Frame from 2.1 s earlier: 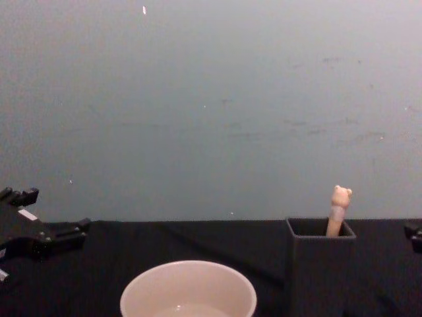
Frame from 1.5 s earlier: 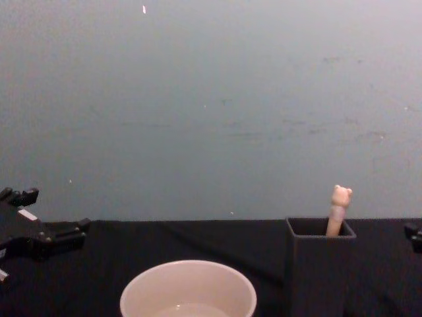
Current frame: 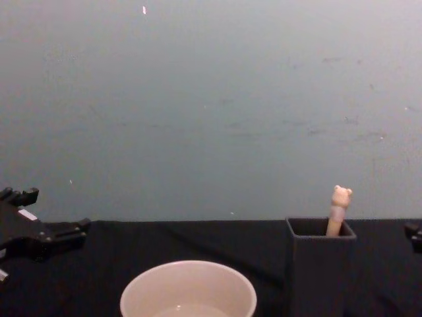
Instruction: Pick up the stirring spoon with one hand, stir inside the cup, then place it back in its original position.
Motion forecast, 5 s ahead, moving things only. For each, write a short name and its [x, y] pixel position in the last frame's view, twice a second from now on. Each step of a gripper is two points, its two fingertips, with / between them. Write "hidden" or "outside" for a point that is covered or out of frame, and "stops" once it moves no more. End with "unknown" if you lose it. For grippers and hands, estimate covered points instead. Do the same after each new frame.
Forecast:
spoon with bear-shaped beige handle: [328, 248] [328, 248] [328, 248] [328, 248] [328, 248] [328, 248] [328, 248] [328, 248] [329, 247] [328, 220] [332, 163]
robot's right gripper: [412, 230]/outside [412, 230]/outside [408, 224]/outside [387, 213]/outside [343, 215]/[382, 200] [313, 209]/[353, 197] [314, 208]/[353, 197] [322, 205]/[345, 198] [331, 203]/[340, 201] [329, 181]/[338, 178] [344, 105]/[354, 103]

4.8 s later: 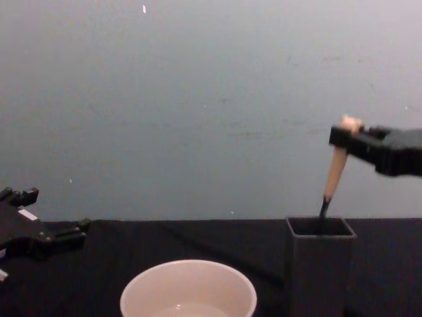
spoon with bear-shaped beige handle: [330, 187] [334, 128] [282, 152] [237, 192] [210, 242] [197, 265] [212, 264] [226, 268] [196, 278] [196, 260] [217, 258]
robot's right gripper: [335, 141]/[345, 138] [348, 69]/[357, 67] [299, 72]/[308, 69] [239, 129]/[248, 124] [210, 187]/[219, 179] [193, 211]/[202, 202] [203, 214]/[212, 205] [225, 211]/[234, 202] [196, 223]/[205, 213] [193, 207]/[202, 199] [209, 206]/[219, 198]

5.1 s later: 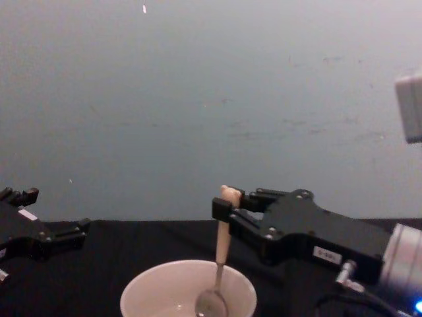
spoon with bear-shaped beige handle: [221, 258] [216, 283] [182, 277] [196, 274] [211, 272] [216, 270] [182, 270] [194, 250] [203, 259] [208, 277] [200, 273]
robot's right gripper: [217, 206]/[226, 198] [216, 226]/[225, 217] [179, 222]/[189, 212] [197, 203]/[206, 196] [214, 202]/[223, 194] [215, 222]/[224, 213] [175, 221]/[185, 210] [192, 195]/[202, 187] [205, 197]/[215, 189] [219, 215]/[228, 206] [184, 214]/[195, 204]

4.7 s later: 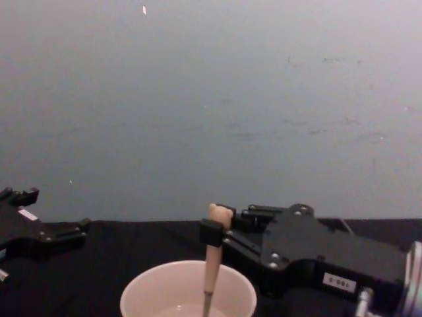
spoon with bear-shaped beige handle: [210, 285] [194, 266] [190, 252] [202, 246] [218, 198] [253, 135] [299, 125] [335, 151] [331, 188] [327, 226] [327, 249]
robot's right gripper: [210, 228]/[219, 218] [172, 212]/[183, 203] [192, 194]/[202, 187] [200, 195]/[210, 187] [214, 150]/[224, 143] [252, 65]/[262, 61] [320, 50]/[329, 45] [344, 94]/[352, 89] [332, 137]/[341, 132] [328, 175]/[337, 171] [325, 205]/[335, 201]

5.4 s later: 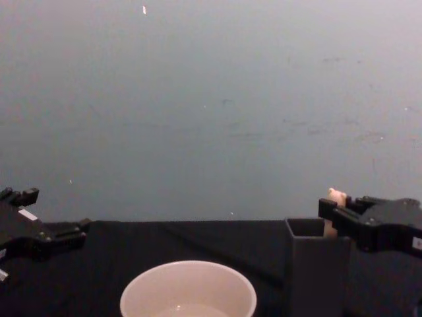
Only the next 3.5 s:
robot's right gripper: [326, 209]/[335, 205] [320, 212]/[337, 205] [310, 215]/[347, 199] [316, 176]/[360, 161] [377, 171]/outside [369, 253]/[417, 235] stops

